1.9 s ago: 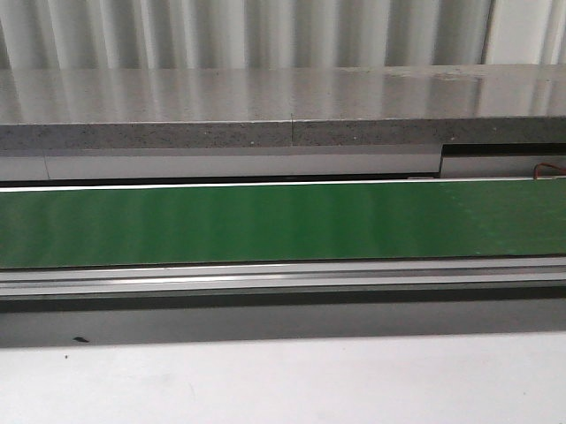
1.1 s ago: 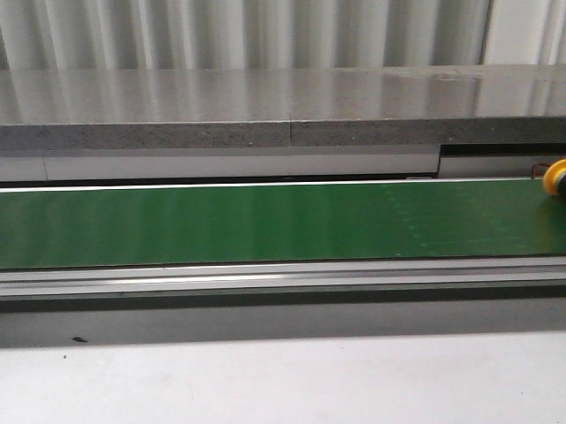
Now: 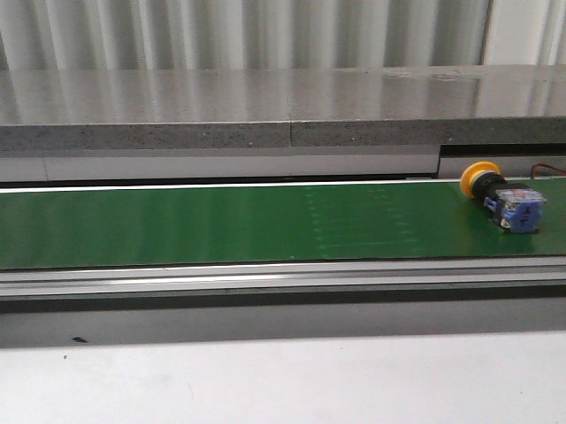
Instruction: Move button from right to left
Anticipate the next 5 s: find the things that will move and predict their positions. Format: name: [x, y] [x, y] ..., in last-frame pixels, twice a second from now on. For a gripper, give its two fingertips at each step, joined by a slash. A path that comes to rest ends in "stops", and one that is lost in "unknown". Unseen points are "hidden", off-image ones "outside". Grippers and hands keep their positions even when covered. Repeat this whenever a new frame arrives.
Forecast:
yellow push button with blue base: [503, 197] [462, 198] [422, 200] [381, 201] [339, 202] [299, 202] [258, 203] [215, 204] [172, 206] [144, 198] [97, 151]
robot's left gripper: outside outside outside outside outside outside [102, 197]/[178, 162] [147, 215]/[221, 186] [126, 231]/[207, 219] [129, 254]/[169, 251] [96, 179]/[134, 178]

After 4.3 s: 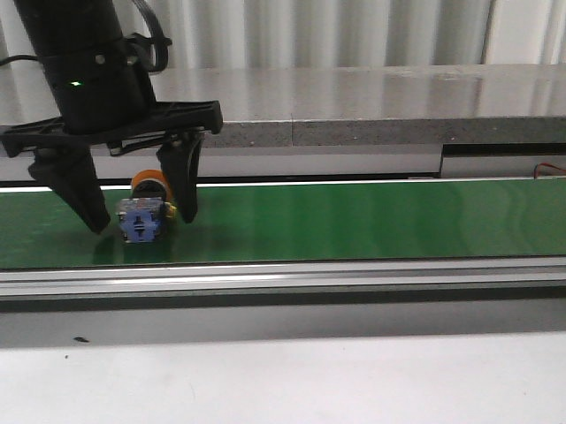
yellow push button with blue base: [147, 207] [140, 184] [34, 102] hidden hidden hidden hidden hidden hidden hidden hidden
robot's left gripper: [116, 248]/[187, 241] [122, 229]/[160, 228] outside/[27, 143] outside outside outside outside outside outside outside outside

